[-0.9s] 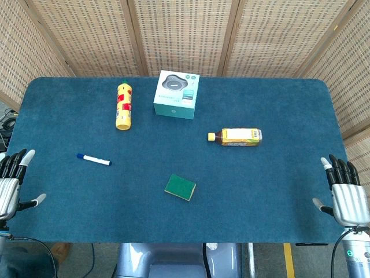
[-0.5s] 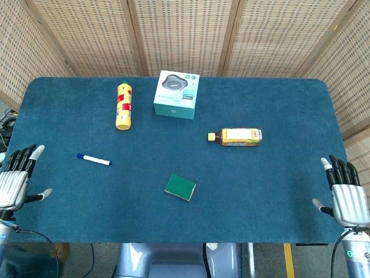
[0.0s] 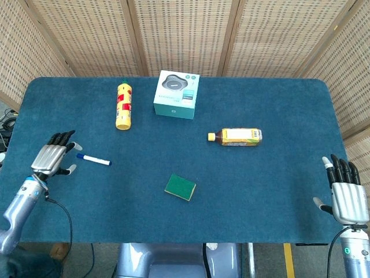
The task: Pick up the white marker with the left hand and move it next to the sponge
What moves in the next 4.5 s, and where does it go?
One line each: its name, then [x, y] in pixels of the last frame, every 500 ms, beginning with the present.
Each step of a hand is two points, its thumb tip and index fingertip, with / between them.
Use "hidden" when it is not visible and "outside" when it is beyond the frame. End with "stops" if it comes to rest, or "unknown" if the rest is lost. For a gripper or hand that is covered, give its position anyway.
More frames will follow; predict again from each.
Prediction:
white marker with blue cap: [94, 159] [94, 159] [94, 159] [95, 159] [97, 158] [116, 163] [146, 171] [154, 174] stops
left robot hand: [75, 166]/[81, 149] [89, 164]/[94, 154] [94, 163]/[98, 155] [98, 162]/[99, 157] [100, 161]/[101, 156] [118, 166]/[119, 161] [147, 174]/[150, 170] [157, 178]/[160, 174] [147, 178]/[165, 147] [85, 172]/[84, 130]
right robot hand: [314, 199]/[324, 158] [314, 198]/[323, 158] [314, 199]/[324, 158] [315, 198]/[325, 158] [316, 198]/[326, 158] [316, 198]/[327, 158] [320, 197]/[332, 157] [322, 197]/[335, 156] [320, 198]/[333, 157] [317, 199]/[328, 158]

